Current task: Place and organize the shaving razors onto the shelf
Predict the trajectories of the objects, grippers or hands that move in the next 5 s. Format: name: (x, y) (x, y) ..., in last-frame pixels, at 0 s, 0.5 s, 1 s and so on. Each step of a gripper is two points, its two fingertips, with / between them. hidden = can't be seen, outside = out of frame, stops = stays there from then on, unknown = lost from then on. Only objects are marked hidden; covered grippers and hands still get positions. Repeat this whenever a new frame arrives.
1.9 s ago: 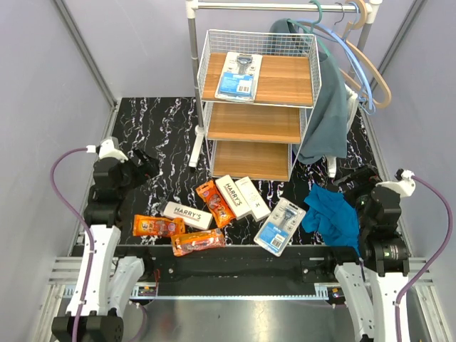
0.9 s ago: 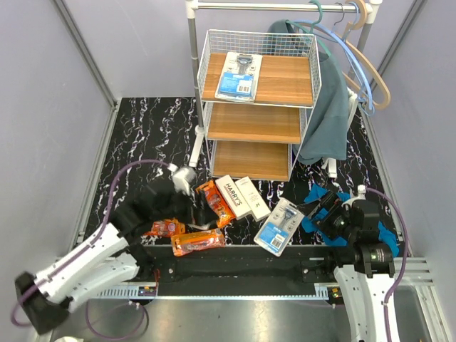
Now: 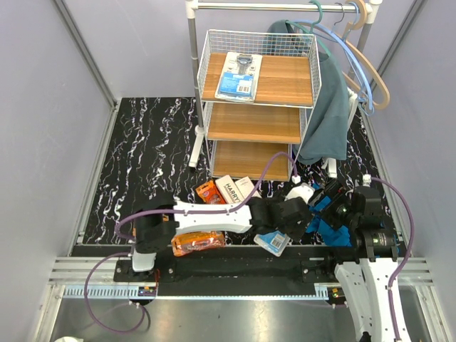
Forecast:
blue razor blister pack: (280, 227) (281, 227) (272, 233) (270, 217) (270, 205) (271, 196) (273, 187) (276, 183) (282, 190) (286, 180) (284, 134)
robot's left gripper: (279, 215)/(300, 230) (277, 218)/(291, 227) (279, 224)/(280, 224) (275, 206)/(276, 206) (273, 209)/(274, 210) (278, 190)/(279, 191) (270, 174)/(271, 173) (276, 174)/(277, 173) (284, 174)/(285, 174) (253, 184)/(280, 184) (191, 185)/(214, 183)
robot's right gripper: (303, 196)/(317, 211) (306, 200)/(319, 217) (306, 201)/(318, 218) (295, 193)/(303, 207) (289, 191)/(292, 201) (289, 192)/(290, 201) (289, 197)/(291, 204) (288, 199)/(291, 205) (288, 203)/(289, 203) (293, 206)/(293, 206) (302, 158)/(302, 158)

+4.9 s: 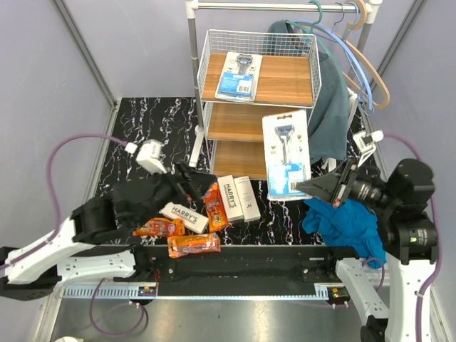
blue razor blister pack: (286, 155) (277, 85) (271, 62) (264, 73) (259, 75) (262, 78) (265, 81) stops
blue razor blister pack: (239, 77) (239, 77) (234, 77) (228, 77) stops
robot's left gripper: (195, 179)/(217, 176) (204, 198)/(229, 199) (209, 206)/(234, 207) (208, 208)/(233, 210) (214, 210)/(238, 212) (223, 216)/(248, 220) (221, 211)/(246, 215) (208, 215)/(234, 219) (189, 213)/(213, 212) (199, 209)/(217, 206) (212, 206)/(212, 206)
robot's right gripper: (298, 184)/(298, 184) (306, 70)/(306, 70) (264, 84)/(264, 84) (271, 91)/(271, 91) (265, 92)/(274, 97) (271, 90)/(287, 98) (273, 86)/(292, 94) (283, 151)/(296, 153) (252, 212)/(269, 215) (243, 207)/(258, 212) (239, 212)/(254, 216)

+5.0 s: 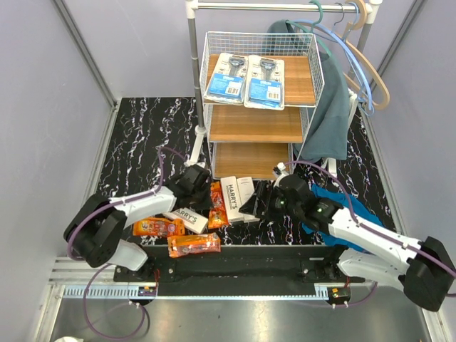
orange razor bag: (217, 204) (213, 199) (210, 196) (211, 189) (220, 165) (233, 139) (226, 130) (223, 125) (223, 123) (224, 121) (224, 118)
robot's left gripper: (213, 206)/(213, 206) (210, 195)/(210, 195) (209, 196)/(209, 196) (182, 197)/(204, 191) (154, 203)/(177, 194) (155, 209)/(179, 200) (160, 212)/(183, 203) (164, 214)/(187, 206) (182, 198)/(202, 194) (226, 154)/(226, 154) (229, 147)/(229, 147)
robot's right gripper: (240, 210)/(255, 215) (213, 218)/(227, 221) (214, 211)/(214, 211) (215, 207)/(215, 207) (224, 184)/(224, 184) (235, 157)/(235, 157) (227, 146)/(227, 146) (218, 136)/(224, 139) (214, 134)/(227, 140) (216, 134)/(230, 141) (223, 136)/(238, 143)

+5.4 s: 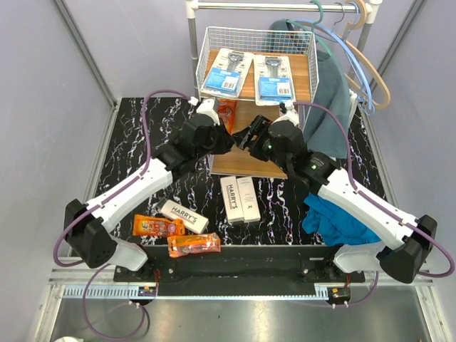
orange razor bag: (194, 245) (194, 245) (194, 245) (194, 245) (194, 245) (193, 246) (191, 247) (199, 234) (213, 207) (220, 193) (215, 191)
robot's left gripper: (232, 140)/(234, 140) (211, 154)/(230, 154) (198, 161)/(219, 162) (186, 175)/(209, 175) (181, 210)/(203, 204) (165, 204)/(186, 192) (162, 196)/(183, 185) (165, 194)/(186, 184) (183, 189)/(200, 184) (198, 196)/(210, 191) (212, 192)/(214, 191)
robot's right gripper: (233, 136)/(248, 143) (231, 148)/(246, 153) (218, 146)/(235, 150) (226, 156)/(242, 159) (223, 194)/(239, 194) (202, 242)/(218, 236) (202, 243)/(202, 243) (211, 235)/(211, 235) (234, 213)/(234, 213) (233, 203)/(233, 203) (219, 208)/(219, 208)

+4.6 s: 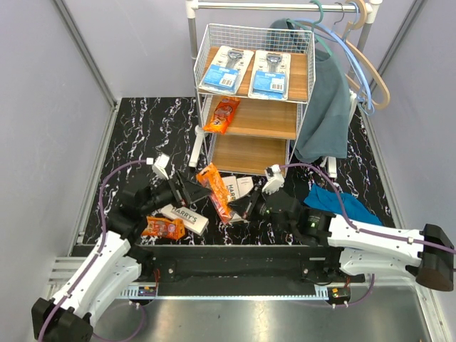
orange razor bag: (216, 193) (215, 190) (213, 188) (212, 183) (220, 182) (238, 170) (256, 145) (242, 123) (241, 117) stops
robot's left gripper: (201, 194)/(211, 190) (214, 191)/(214, 191) (216, 187)/(216, 187) (216, 179)/(216, 179) (218, 180)/(217, 177) (177, 173)/(190, 166) (176, 200)/(194, 191) (177, 204)/(194, 195) (178, 207)/(195, 198) (180, 210)/(195, 201) (180, 211)/(196, 202)
robot's right gripper: (229, 204)/(229, 204) (219, 209)/(219, 209) (225, 209)/(235, 210) (218, 207)/(223, 208) (217, 208)/(217, 208) (238, 198)/(238, 198) (246, 168)/(246, 168) (231, 147)/(231, 147) (232, 135)/(232, 135) (233, 128)/(234, 129) (223, 122)/(231, 130)

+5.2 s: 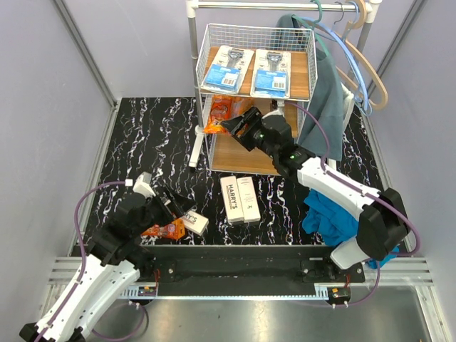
orange razor bag: (159, 227) (159, 227) (159, 227) (159, 227) (158, 227) (156, 225) (156, 224) (149, 230) (178, 234) (208, 218) (212, 210)
white Harry's box: (185, 217) (185, 217) (185, 217) (185, 217) (185, 217) (186, 215) (186, 214) (186, 214) (189, 210) stops
robot's left gripper: (180, 211)/(196, 202) (180, 211)/(196, 202) (175, 216)/(194, 205) (161, 196)/(179, 181) (146, 181)/(160, 164) (150, 179)/(163, 163) (152, 177)/(164, 163) (155, 180)/(166, 165) (156, 180)/(167, 167) (172, 201)/(184, 189) (190, 217)/(203, 208)
robot's right gripper: (223, 123)/(233, 133) (226, 127)/(239, 141) (242, 146)/(255, 157) (198, 211)/(218, 213) (160, 222)/(180, 219) (156, 233)/(177, 225) (166, 232)/(178, 226) (163, 232)/(163, 232) (193, 232)/(193, 232) (225, 218)/(225, 218) (232, 210)/(232, 210)

